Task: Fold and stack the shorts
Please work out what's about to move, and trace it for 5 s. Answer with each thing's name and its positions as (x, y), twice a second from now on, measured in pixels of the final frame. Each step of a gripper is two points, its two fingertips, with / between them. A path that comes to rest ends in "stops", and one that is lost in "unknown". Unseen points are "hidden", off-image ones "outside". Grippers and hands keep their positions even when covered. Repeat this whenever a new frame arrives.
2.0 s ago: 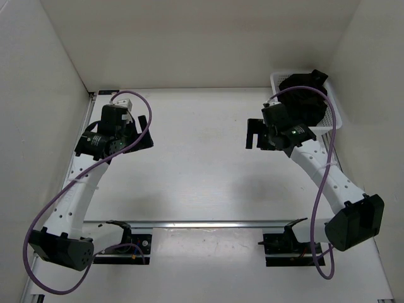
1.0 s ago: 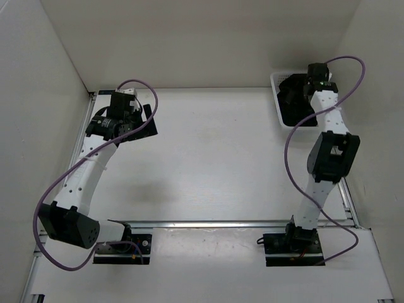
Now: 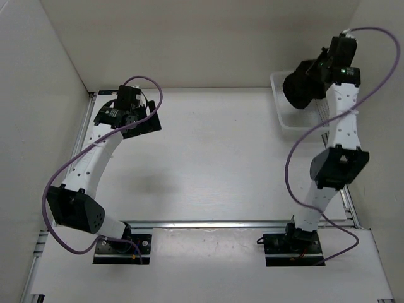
black shorts: (305, 84) (252, 85) (208, 152) (208, 152) (208, 152) (204, 148) (201, 143) (200, 158) (200, 159) (202, 159) (195, 152)
robot's left gripper: (138, 133)/(159, 128) (125, 126)/(146, 118) (152, 133)/(160, 130) (170, 158)/(188, 153) (181, 151)/(181, 151) (182, 136)/(183, 136) (143, 116)/(159, 105) (197, 129)/(213, 129) (219, 145)/(236, 150) (224, 141)/(224, 141) (164, 119)/(164, 119)
robot's right gripper: (309, 72)/(309, 72) (265, 74)/(266, 74) (257, 143)/(257, 143) (221, 189)/(239, 192) (244, 176)/(256, 181) (244, 110)/(244, 110) (214, 199)/(222, 192) (247, 177)/(258, 179) (253, 189)/(266, 196) (245, 191)/(263, 197) (199, 198)/(217, 194)

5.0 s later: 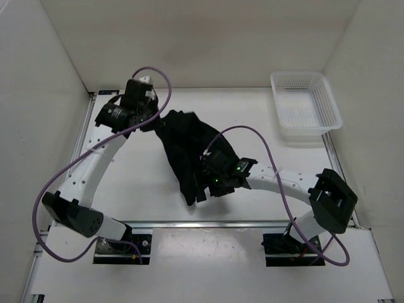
black shorts: (194, 151) (188, 156) (192, 150) (196, 144) (192, 145) (189, 144) (187, 143) (185, 141) (184, 141) (185, 138) (188, 140)
robot's left gripper: (162, 124)/(162, 124) (152, 136)/(152, 136) (150, 132)/(150, 132) (161, 114)/(162, 114) (156, 133)/(163, 132) (165, 163)/(180, 165) (163, 159)/(163, 159) (138, 127)/(138, 127) (134, 141)/(134, 141) (131, 140)/(131, 140) (133, 144)/(133, 144)
robot's right gripper: (198, 200)/(216, 195) (180, 203)/(198, 193) (185, 197)/(185, 197) (233, 139)/(233, 139) (223, 185)/(242, 185) (204, 182)/(219, 188) (201, 183)/(201, 183) (243, 155)/(243, 155) (196, 184)/(209, 184) (189, 184)/(198, 179) (228, 181)/(228, 181)

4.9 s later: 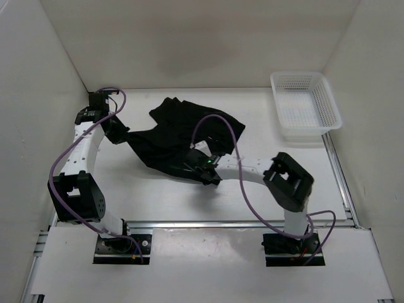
black shorts: (186, 138) (194, 146) (200, 153) (200, 153) (197, 138) (196, 114) (193, 112) (191, 101) (184, 73) (183, 128) (182, 152)
robot's left gripper: (130, 138)/(130, 138) (136, 170)/(150, 157) (133, 179)/(147, 165) (142, 178)/(145, 174) (144, 162)/(144, 162) (124, 82)/(124, 82) (108, 75)/(108, 75) (116, 40)/(116, 40) (107, 40)/(107, 40) (116, 152)/(125, 133) (126, 144)/(135, 134)
robot's right gripper: (212, 178)/(212, 178) (228, 188)/(249, 185) (237, 188)/(254, 198) (236, 185)/(244, 199) (237, 164)/(237, 164) (257, 94)/(257, 94) (266, 95)/(266, 95) (255, 56)/(255, 56) (254, 64)/(254, 64) (225, 170)/(237, 169) (236, 165)/(251, 169)

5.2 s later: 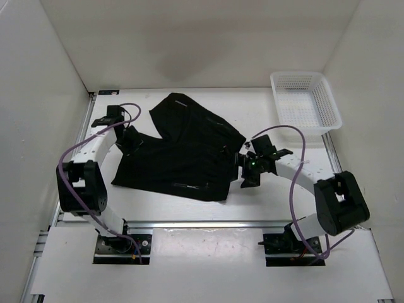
black shorts: (182, 152) (183, 154) (187, 159) (188, 161) (188, 161) (188, 161) (188, 161) (188, 161) (188, 159) (187, 157) (186, 156)
robot's left gripper: (140, 157)/(148, 149) (141, 157)/(144, 154) (150, 138)/(155, 135) (164, 124)/(174, 121) (164, 126)/(174, 122) (163, 125)/(169, 124) (167, 127)/(171, 126) (166, 128)/(166, 128) (148, 120)/(148, 120) (129, 138)/(141, 132) (152, 156)/(155, 154)
robot's right gripper: (226, 181)/(240, 186) (222, 193)/(222, 193) (232, 194)/(249, 196) (246, 144)/(259, 146) (243, 139)/(252, 141) (244, 141)/(249, 142) (244, 141)/(249, 141) (246, 140)/(247, 140) (246, 138)/(247, 138) (238, 135)/(252, 136) (230, 163)/(230, 163)

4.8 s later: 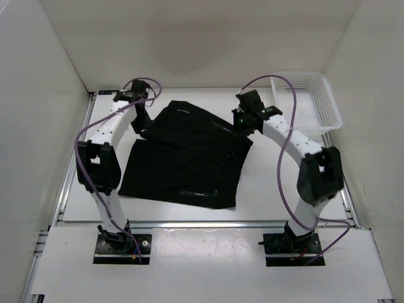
black shorts: (187, 157) (184, 154) (190, 144) (191, 142) (191, 142) (191, 141) (192, 140) (201, 149) (204, 143) (203, 134) (207, 134)
robot's left gripper: (142, 133)/(147, 131) (152, 165)/(159, 162) (153, 144)/(162, 140) (142, 198)/(151, 190) (150, 197)/(152, 194) (150, 191)/(150, 191) (151, 180)/(151, 180) (146, 181)/(146, 181) (154, 129)/(154, 129) (168, 99)/(168, 99) (149, 108)/(164, 97)
robot's right gripper: (234, 135)/(234, 135) (232, 174)/(232, 174) (234, 142)/(248, 144) (241, 164)/(259, 168) (246, 173)/(262, 181) (243, 170)/(255, 179) (243, 170)/(243, 170) (254, 185)/(254, 185) (262, 173)/(262, 173) (264, 143)/(264, 143) (256, 123)/(272, 131)

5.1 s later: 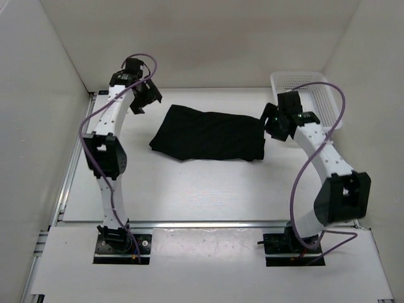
black shorts: (208, 134) (208, 134) (201, 135) (187, 139) (186, 139) (186, 139) (185, 139) (185, 142) (188, 145) (191, 149) (188, 149)
robot's left gripper: (145, 112)/(160, 102) (148, 154)/(164, 146) (151, 151)/(151, 151) (131, 157)/(146, 146) (128, 151)/(143, 139) (127, 152)/(142, 141) (126, 152)/(142, 142) (124, 152)/(140, 140) (122, 151)/(138, 139) (124, 150)/(141, 139) (127, 152)/(144, 141)
robot's right gripper: (257, 129)/(271, 136) (254, 152)/(270, 161) (255, 150)/(271, 160) (238, 152)/(253, 162) (236, 137)/(247, 144) (237, 138)/(239, 139) (234, 137)/(234, 137) (235, 131)/(235, 131) (243, 156)/(243, 156) (241, 161)/(256, 163) (237, 159)/(246, 162)

